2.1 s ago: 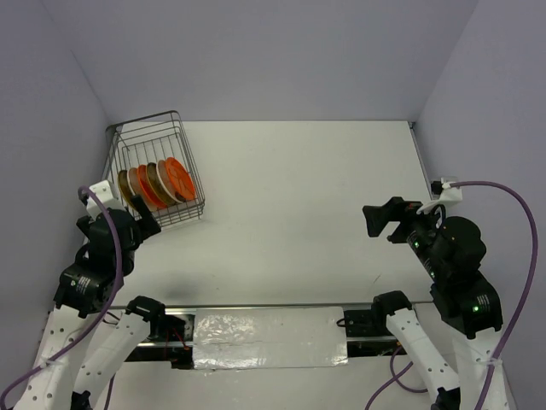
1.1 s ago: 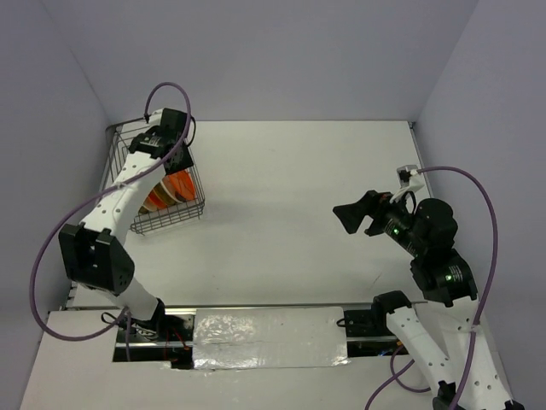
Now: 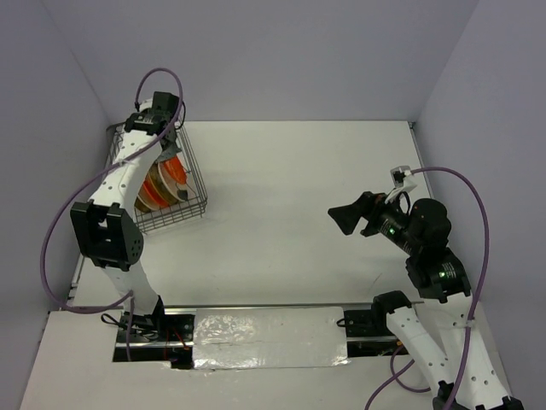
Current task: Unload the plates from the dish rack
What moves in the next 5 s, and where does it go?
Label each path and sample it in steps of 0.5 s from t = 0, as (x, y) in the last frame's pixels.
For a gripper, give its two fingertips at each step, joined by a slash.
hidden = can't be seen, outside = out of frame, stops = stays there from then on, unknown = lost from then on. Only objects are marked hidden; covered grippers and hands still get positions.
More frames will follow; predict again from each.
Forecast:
orange plate: (174, 165) (211, 143) (252, 166) (259, 165) (276, 159) (291, 155) stops
cream plate with dark patch: (173, 181) (175, 180) (175, 180) (175, 180) (175, 180) (175, 180) (175, 180) (175, 180) (176, 173) (182, 149) (228, 168)
robot's left gripper: (162, 160)/(164, 159) (192, 149)/(193, 149) (229, 168)/(230, 168) (196, 176)/(222, 167) (152, 180)/(182, 170) (141, 182)/(170, 171) (147, 170)/(162, 165) (156, 174)/(167, 171) (161, 177)/(161, 177) (157, 143)/(157, 143) (212, 174)/(212, 174)
robot's right gripper: (330, 208)/(352, 205) (301, 191)/(318, 191) (275, 169)/(284, 170) (287, 162)/(287, 162) (308, 160)/(308, 160) (311, 162)/(329, 179) (282, 182)/(306, 187) (279, 198)/(303, 201) (278, 199)/(301, 201) (269, 197)/(291, 198) (246, 164)/(266, 164)

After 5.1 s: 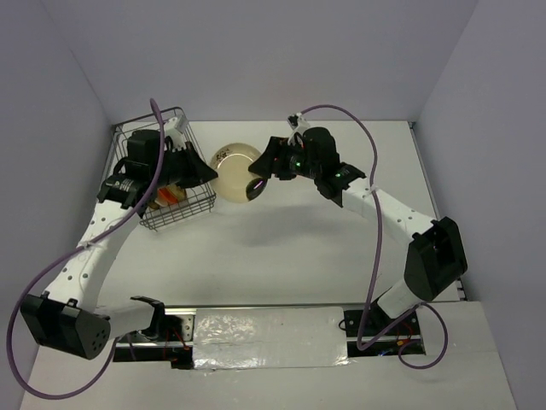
cream plate with dark patch: (236, 173) (275, 188) (292, 197) (294, 202) stops
yellow patterned plate: (171, 181) (171, 181) (171, 181) (171, 181) (171, 181) (171, 181) (186, 169) (203, 156) (232, 168) (284, 174) (342, 182)
robot's left gripper: (216, 174)/(216, 174) (182, 173)/(210, 165) (155, 170)/(184, 162) (149, 168)/(170, 163) (152, 170)/(165, 167) (157, 175)/(164, 173) (154, 170)/(154, 170) (173, 149)/(174, 149) (208, 164)/(208, 164) (162, 168)/(192, 160) (151, 171)/(182, 162)
robot's right gripper: (249, 168)/(265, 168) (296, 188)/(297, 188) (303, 199)/(310, 203) (303, 198)/(329, 204) (291, 202)/(318, 204) (289, 202)/(316, 204) (286, 202)/(313, 204) (255, 177)/(275, 178) (252, 165)/(257, 165) (335, 171)/(336, 171) (351, 181)/(360, 193)

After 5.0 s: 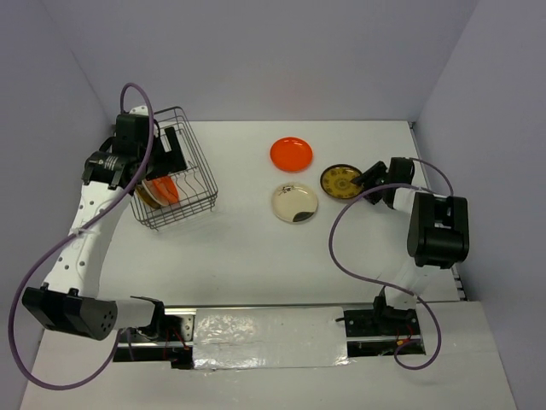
orange plate: (163, 183) (163, 183) (163, 183) (165, 174) (169, 160) (195, 157) (238, 167) (278, 153) (291, 142) (290, 147) (289, 153)
robot's left gripper: (151, 171)/(182, 163) (141, 173)/(168, 164) (147, 171)/(161, 167) (151, 181)/(155, 180) (144, 168)/(144, 168) (173, 165)/(174, 165) (207, 176)/(216, 173) (151, 178)/(181, 170) (145, 188)/(176, 180) (145, 185)/(176, 177) (141, 183)/(172, 174)
robot's right gripper: (352, 181)/(360, 192) (340, 184)/(363, 198) (323, 184)/(349, 193) (319, 186)/(345, 195) (312, 188)/(335, 197) (263, 172)/(279, 175) (254, 171)/(254, 171) (303, 153)/(303, 153) (303, 141)/(305, 142) (297, 149)/(316, 159) (292, 166)/(317, 170)

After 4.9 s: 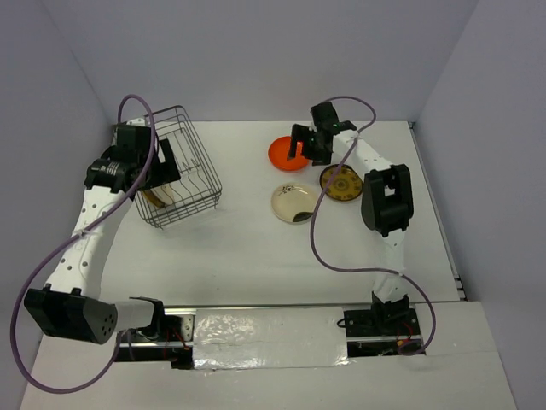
cream plate with dark patch: (158, 184) (158, 184) (158, 184) (159, 184) (159, 138) (204, 154) (249, 174) (293, 196) (293, 201) stops
yellow patterned plate: (150, 186) (150, 186) (150, 186) (151, 186) (155, 184) (155, 184) (155, 184) (155, 184) (155, 184) (151, 180) (145, 174)
robot's left gripper: (142, 183)/(173, 174) (141, 171)/(159, 165) (141, 181)/(152, 177) (145, 181)/(145, 181) (140, 140)/(140, 140) (204, 165)/(205, 165) (162, 172)/(189, 162) (132, 179)/(162, 168) (126, 184)/(157, 173) (135, 178)/(154, 171) (144, 185)/(146, 185)
robot's right gripper: (289, 159)/(313, 163) (281, 166)/(307, 164) (279, 196)/(303, 194) (274, 199)/(298, 195) (256, 193)/(273, 190) (243, 165)/(256, 166) (276, 174)/(276, 174) (306, 199)/(313, 203) (301, 193)/(326, 197) (298, 198)/(325, 196) (298, 204)/(325, 201)

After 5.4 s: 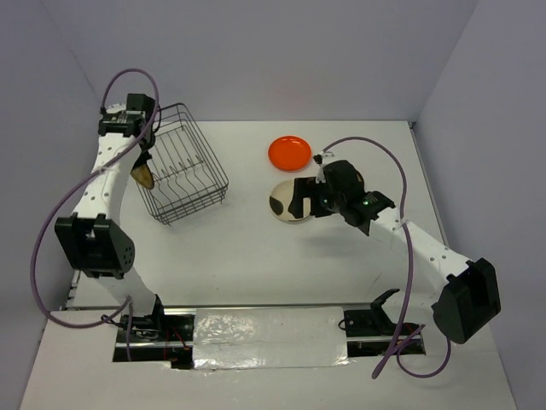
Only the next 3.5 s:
yellow patterned plate: (140, 170) (205, 172) (250, 173) (327, 176) (347, 183) (342, 181) stops
robot's left gripper: (127, 170)/(127, 169) (197, 175)/(197, 175) (201, 182)/(218, 175) (148, 195)/(177, 187) (148, 208)/(177, 200) (136, 211)/(166, 201) (115, 219)/(146, 204) (108, 224)/(139, 207)
robot's right gripper: (289, 209)/(315, 205) (250, 176)/(268, 174) (254, 169)/(254, 169) (359, 184)/(359, 184) (350, 173)/(368, 190) (336, 182)/(363, 192) (372, 192)/(406, 195) (383, 214)/(419, 216)

